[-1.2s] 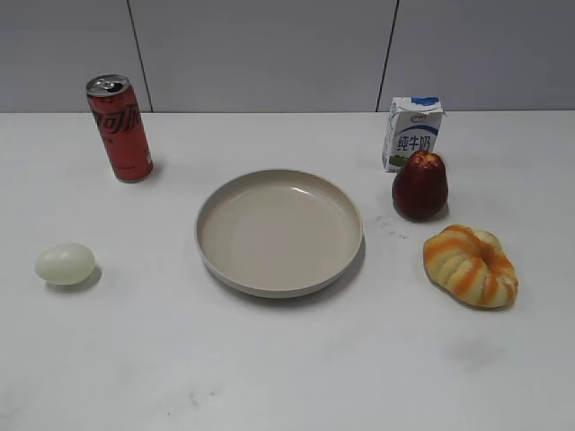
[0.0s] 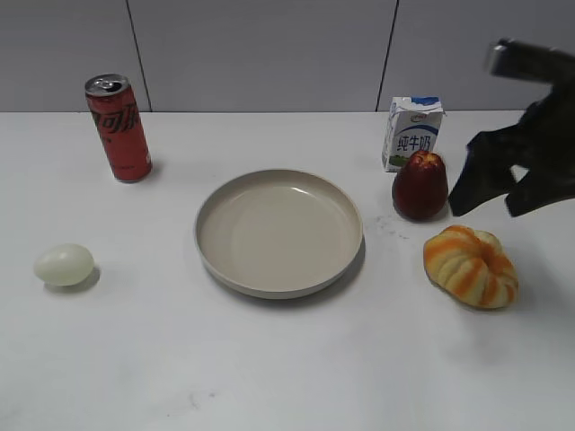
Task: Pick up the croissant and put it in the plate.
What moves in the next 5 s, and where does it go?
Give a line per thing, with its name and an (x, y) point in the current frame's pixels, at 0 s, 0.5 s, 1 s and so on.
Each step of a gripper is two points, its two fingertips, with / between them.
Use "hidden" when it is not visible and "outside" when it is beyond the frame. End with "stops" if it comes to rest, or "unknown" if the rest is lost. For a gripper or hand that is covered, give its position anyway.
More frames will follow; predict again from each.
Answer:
orange-striped croissant: (471, 267) (469, 253) (468, 239) (466, 225) (392, 223) (314, 221) (267, 220) stops
robot's right gripper: (456, 206)/(505, 208) (431, 278)/(477, 277) (462, 274)/(471, 273) (466, 238)/(472, 236) (309, 174)/(314, 169) (279, 221)/(283, 216) (257, 232)/(289, 200) (394, 109)/(439, 97) (549, 103)/outside outside outside

